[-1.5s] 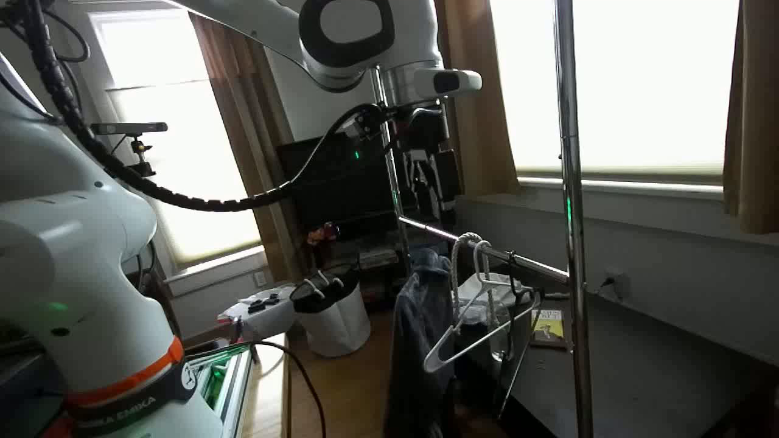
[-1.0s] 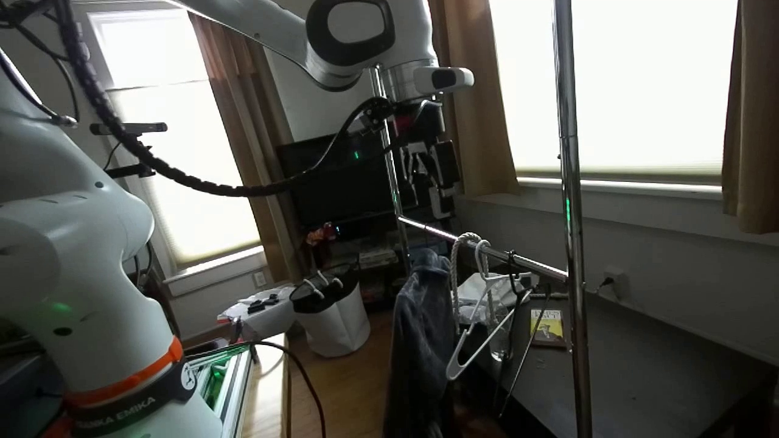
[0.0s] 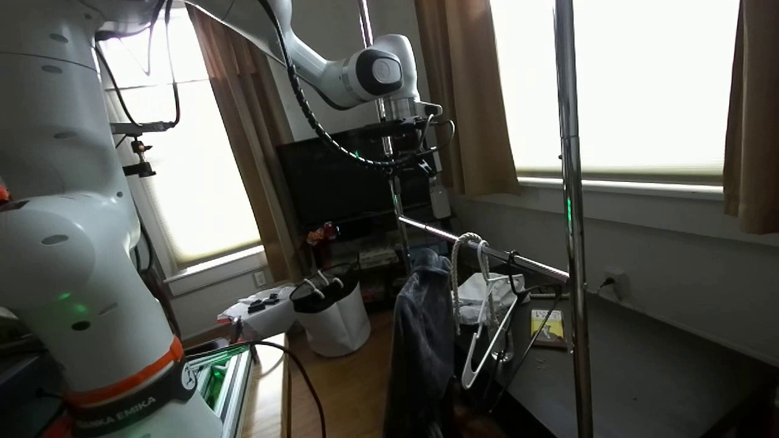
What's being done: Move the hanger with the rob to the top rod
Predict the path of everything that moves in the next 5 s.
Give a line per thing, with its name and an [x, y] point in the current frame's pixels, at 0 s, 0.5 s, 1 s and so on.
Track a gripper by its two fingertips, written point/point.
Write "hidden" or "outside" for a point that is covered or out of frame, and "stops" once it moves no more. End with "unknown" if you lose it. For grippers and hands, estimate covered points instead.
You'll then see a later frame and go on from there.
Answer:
gripper: [431, 192]/[401, 194] [415, 214]/[386, 211] [398, 259]/[376, 250] [423, 272]/[399, 268] [428, 268]/[402, 267] [425, 272]/[398, 269] [423, 286]/[398, 283] [422, 289]/[413, 288] [421, 286]/[418, 286] [419, 276]/[416, 276] [416, 258]/[414, 259]

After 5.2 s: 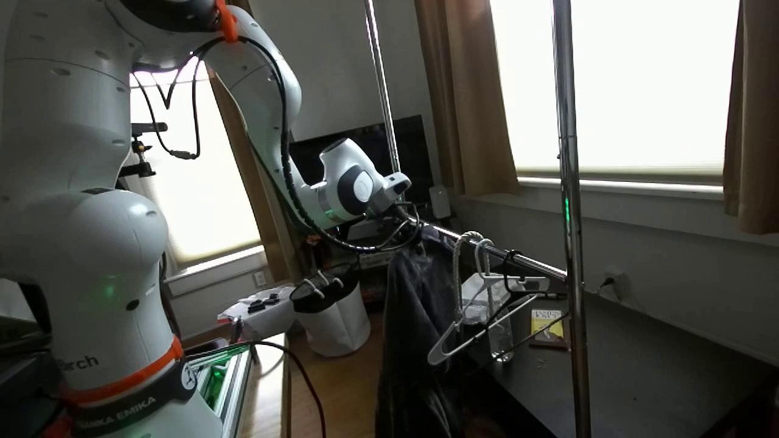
dark grey robe on a hanger: [417, 346] [414, 339] [408, 336] [414, 334] [419, 325] [425, 322] [423, 317] [419, 312] [419, 304] [424, 291] [421, 276]
gripper: [420, 252]/[417, 252] [408, 246]/[406, 247] [392, 245]/[390, 246] [402, 235]/[399, 237] [412, 214]/[409, 216] [416, 202]/[414, 205] [398, 195]/[396, 198] [393, 179]/[392, 181] [388, 168]/[386, 171] [403, 142]/[401, 145] [403, 145]/[401, 148]

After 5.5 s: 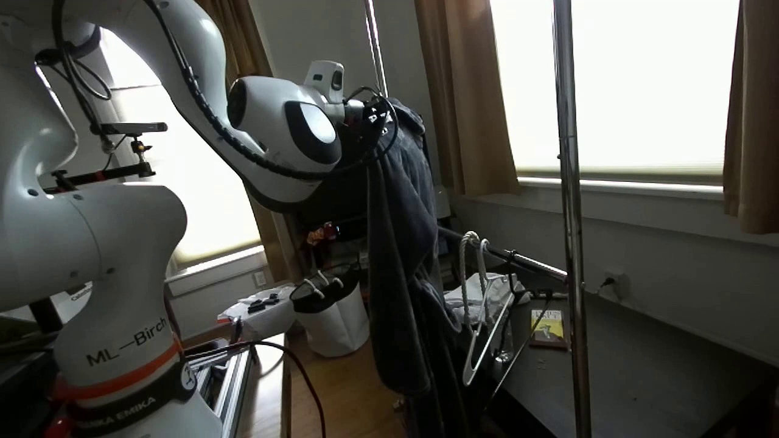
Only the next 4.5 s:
dark grey robe on a hanger: [411, 263] [400, 232] [395, 211] [393, 178] [394, 137] [411, 145] [429, 154] [420, 154] [417, 155] [422, 161]
gripper: [389, 122]/[386, 124] [375, 80]/[373, 83] [368, 76]/[366, 78] [350, 3]/[348, 6] outside outside outside outside outside outside

